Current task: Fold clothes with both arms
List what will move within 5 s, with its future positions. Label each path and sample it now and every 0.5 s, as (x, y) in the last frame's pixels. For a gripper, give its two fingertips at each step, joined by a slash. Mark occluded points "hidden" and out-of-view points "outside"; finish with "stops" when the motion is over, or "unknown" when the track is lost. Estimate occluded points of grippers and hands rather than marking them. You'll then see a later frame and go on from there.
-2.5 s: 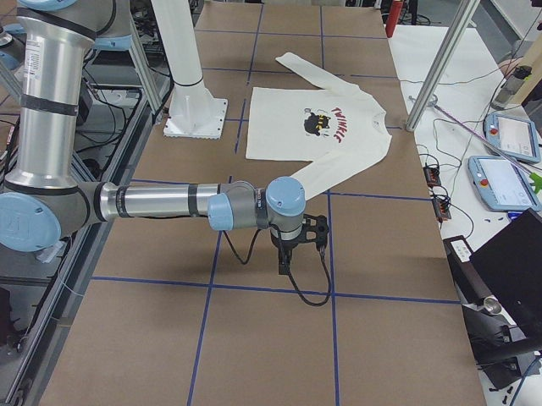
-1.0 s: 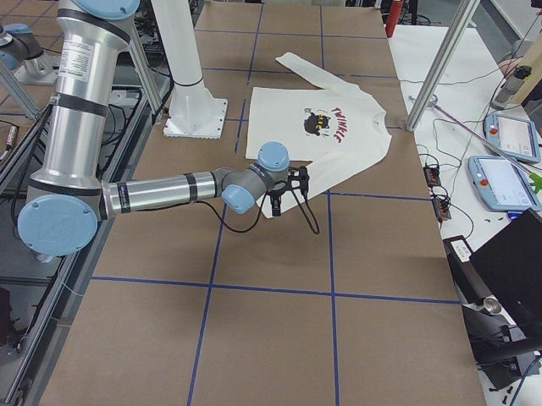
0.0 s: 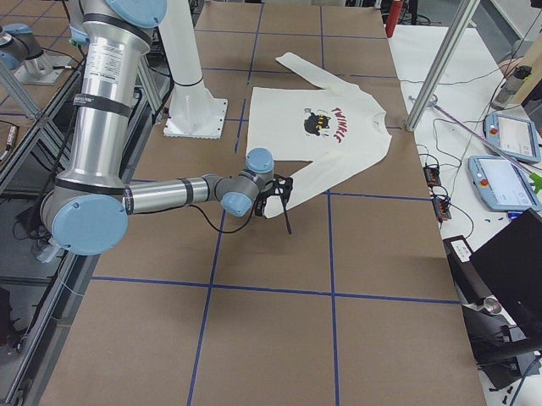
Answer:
robot's right gripper: (267, 193)/(262, 212) (271, 203)/(265, 221) (271, 205)/(267, 222) (271, 206)/(266, 222) (269, 213)/(268, 217) (282, 179)/(282, 180) (308, 106)/(308, 107) (302, 81)/(302, 81) (309, 76)/(309, 76) (306, 76)/(306, 76) (308, 69)/(308, 77)

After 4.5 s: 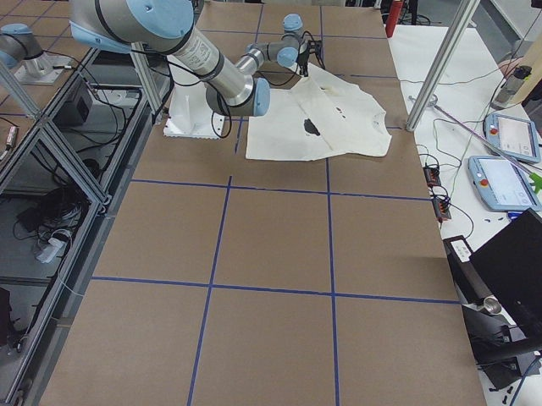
robot's left gripper: outside outside/(301, 5) (296, 21)/(295, 26) (290, 33)/(290, 39) (286, 34)/(286, 38) (287, 37)/(287, 42) (291, 45)/(292, 51) (289, 51)/(290, 56) (288, 52)/(289, 56) (290, 56)/(290, 56) (300, 57)/(300, 58)
robot's right gripper: (306, 76)/(306, 76) (308, 69)/(308, 77) (324, 70)/(320, 86) (333, 99)/(329, 116) (339, 115)/(335, 134) (341, 137)/(338, 157) (335, 149)/(332, 170) stops

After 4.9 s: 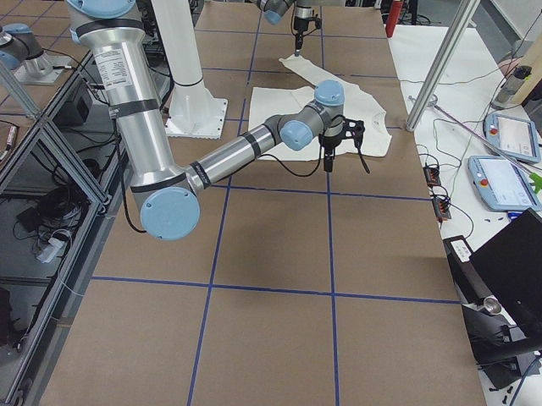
robot's left gripper: (296, 57)/(296, 57) (313, 75)/(313, 75) (309, 122)/(309, 123) (308, 118)/(313, 121) (310, 77)/(316, 81) (309, 71)/(315, 74) (309, 70)/(314, 74) (309, 70)/(314, 74) (300, 68)/(305, 71) (258, 81)/(264, 87) (247, 84)/(252, 91)
robot's right gripper: (331, 150)/(329, 171) (326, 154)/(323, 175) (323, 154)/(321, 176) (322, 152)/(319, 173) (293, 140)/(287, 157) (260, 139)/(251, 153) (253, 148)/(245, 158) (250, 152)/(244, 160) (247, 155)/(247, 155) (249, 146)/(249, 146) (249, 146)/(249, 146)

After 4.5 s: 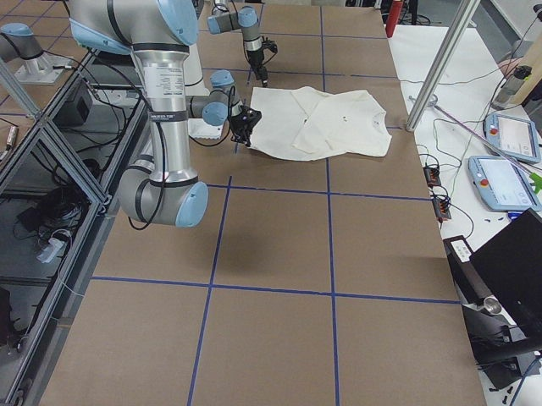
cream long-sleeve shirt: (317, 124) (317, 124) (317, 124) (317, 124) (317, 124) (314, 123) (305, 122) (302, 122) (306, 123) (312, 124) (319, 125)
robot's left gripper: (258, 81)/(264, 87) (247, 84)/(252, 91) (250, 83)/(255, 90) (252, 84)/(257, 91) (253, 87)/(257, 91) (254, 91)/(254, 91) (252, 82)/(252, 82) (237, 70)/(237, 70) (247, 65)/(247, 66) (285, 66)/(285, 66) (316, 73)/(317, 73)
robot's right gripper: (249, 146)/(249, 146) (249, 146)/(249, 146) (249, 146)/(249, 147) (249, 147)/(249, 147) (249, 147)/(249, 147) (249, 147)/(248, 147) (246, 142)/(246, 143) (226, 132)/(226, 133) (251, 126)/(251, 126) (298, 128)/(298, 128) (329, 140)/(329, 140)

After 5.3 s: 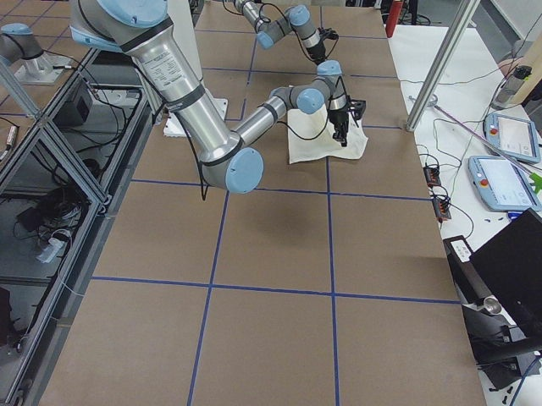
cream long-sleeve shirt: (324, 125) (325, 126) (326, 126) (327, 127) (327, 127) (327, 127) (326, 127) (310, 133) (284, 142) (271, 144) (260, 145)
robot's left gripper: (330, 77)/(330, 77) (340, 84)/(340, 84) (342, 81)/(347, 83) (343, 79)/(349, 81) (343, 79)/(349, 81) (342, 79)/(348, 81) (342, 78)/(348, 81) (341, 75)/(347, 77) (333, 71)/(339, 72) (310, 74)/(316, 75) (274, 91)/(281, 94)
robot's right gripper: (344, 146)/(344, 146) (355, 152)/(355, 152) (358, 148)/(356, 152) (332, 140)/(328, 147) (305, 151)/(298, 161) (299, 155)/(292, 164) (295, 160)/(295, 161) (270, 148)/(269, 149) (220, 126)/(219, 127) (223, 116)/(215, 125) (278, 107)/(265, 124)

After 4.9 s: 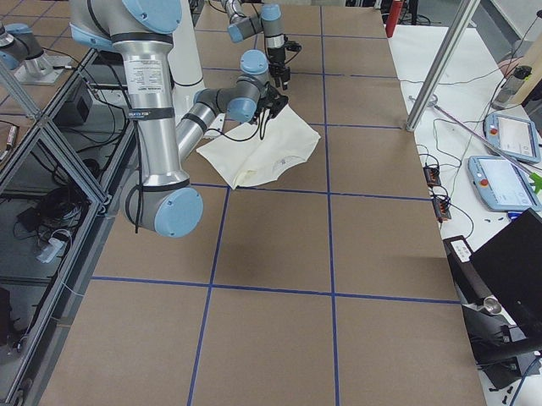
cream long-sleeve shirt: (260, 145) (260, 145) (260, 145) (260, 145) (260, 145) (263, 142) (266, 140) (308, 126) (314, 124) stops
robot's left gripper: (279, 88)/(285, 90) (269, 100)/(275, 104) (271, 102)/(277, 106) (276, 102)/(281, 105) (279, 101)/(284, 104) (280, 105)/(284, 107) (295, 97)/(295, 97) (342, 85)/(342, 86) (355, 90)/(358, 91) (343, 82)/(348, 84) (342, 81)/(348, 83)
robot's right gripper: (270, 107)/(256, 123) (306, 109)/(293, 126) (309, 111)/(296, 128) (308, 112)/(295, 129) (310, 116)/(297, 133) (310, 118)/(296, 134) (311, 120)/(298, 136) (317, 120)/(304, 136) (304, 119)/(293, 134) (286, 126)/(276, 141) (280, 131)/(271, 144)

